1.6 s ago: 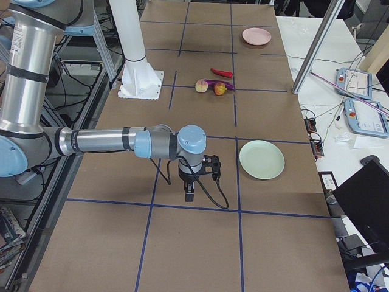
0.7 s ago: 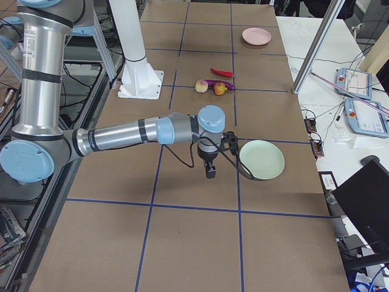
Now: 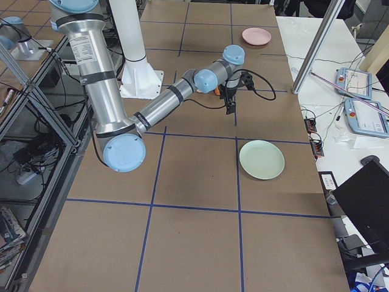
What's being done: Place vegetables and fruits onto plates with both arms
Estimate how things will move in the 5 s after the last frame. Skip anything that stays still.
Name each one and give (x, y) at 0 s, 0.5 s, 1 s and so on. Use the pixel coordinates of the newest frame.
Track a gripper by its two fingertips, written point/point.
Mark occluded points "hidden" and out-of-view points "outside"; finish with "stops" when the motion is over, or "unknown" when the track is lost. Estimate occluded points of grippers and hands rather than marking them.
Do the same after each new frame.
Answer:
yellow-pink peach: hidden hidden (201, 86) (201, 86) (204, 87) (214, 89) (224, 91) (238, 104) (242, 128) (247, 151) (250, 164)
robot's right gripper: (222, 100)/(228, 114) (211, 79)/(214, 90) (207, 74)/(207, 83) (203, 79)/(203, 87) (201, 83)/(202, 90) (202, 82)/(203, 88) (214, 77)/(215, 83) (237, 102)/(242, 110) (248, 140)/(256, 149) (247, 157)/(255, 167) (253, 157)/(262, 172)

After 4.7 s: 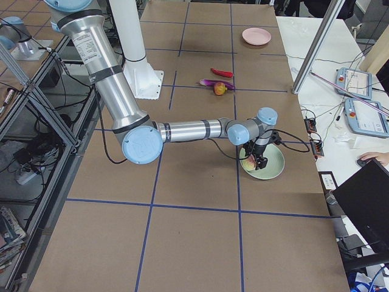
yellow-pink peach: (249, 163) (252, 165) (254, 167) stops
purple eggplant: (218, 84) (218, 84) (218, 84) (218, 84) (218, 84) (218, 84) (225, 75) (238, 57) (252, 39) (257, 32) (257, 31)
robot's left gripper: outside/(220, 2) outside/(222, 3) (230, 15)/(227, 20) (224, 42)/(222, 47) (213, 67)/(213, 74) (210, 78)/(210, 86) (210, 81)/(210, 87) (219, 67)/(219, 70) (242, 42)/(244, 44) (252, 31)/(253, 34) (253, 31)/(253, 35)
robot's right gripper: (247, 157)/(257, 169) (257, 159)/(265, 176) (237, 175)/(241, 194) (227, 177)/(229, 197) stops

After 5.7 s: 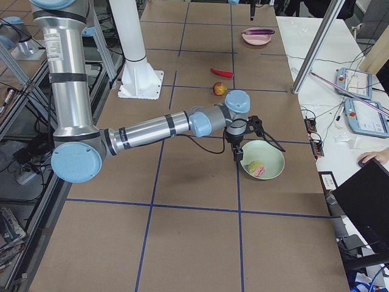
red-yellow pomegranate: (219, 89) (219, 89) (219, 89) (219, 89) (219, 89) (221, 91) (236, 106) (251, 121) (262, 136) (260, 148) (260, 154)
robot's left gripper: (251, 16)/(251, 22) (246, 12)/(246, 18) (246, 13)/(246, 18) (246, 13)/(245, 19) (245, 13)/(245, 19) (245, 14)/(245, 19) (245, 15)/(245, 21) (244, 17)/(244, 22) (244, 17)/(244, 23) (244, 17)/(244, 23) (241, 27)/(240, 32)
robot's right gripper: (230, 143)/(236, 160) (230, 107)/(235, 120) (225, 85)/(227, 95) (223, 77)/(225, 85) (222, 81)/(223, 90) (218, 86)/(220, 94) (226, 86)/(227, 92) (251, 104)/(256, 111) (258, 139)/(267, 148) (258, 148)/(266, 158) (266, 135)/(273, 149)

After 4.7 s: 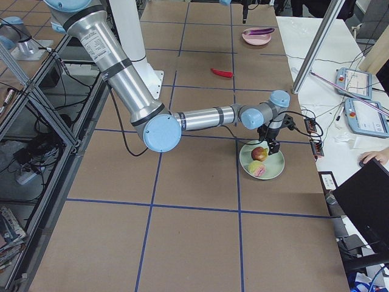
red chili pepper: (222, 73) (222, 73) (222, 73) (222, 73) (227, 66) (237, 55) (247, 43) (250, 39) stops
robot's left gripper: (243, 19)/(243, 25) (239, 36)/(238, 41) (231, 54)/(229, 60) (222, 70)/(221, 77) (221, 75)/(220, 80) (231, 67)/(231, 69) (249, 45)/(250, 47) (250, 39)/(250, 41) (252, 34)/(253, 36) (251, 21)/(251, 28) (236, 11)/(234, 17)
robot's right gripper: (261, 141)/(270, 154) (259, 139)/(265, 154) (228, 163)/(234, 182) (220, 170)/(226, 189) (220, 170)/(226, 189) (220, 170)/(226, 189) (219, 170)/(224, 189) (218, 170)/(223, 190) (218, 170)/(223, 190) (218, 171)/(223, 190) (215, 174)/(219, 194)

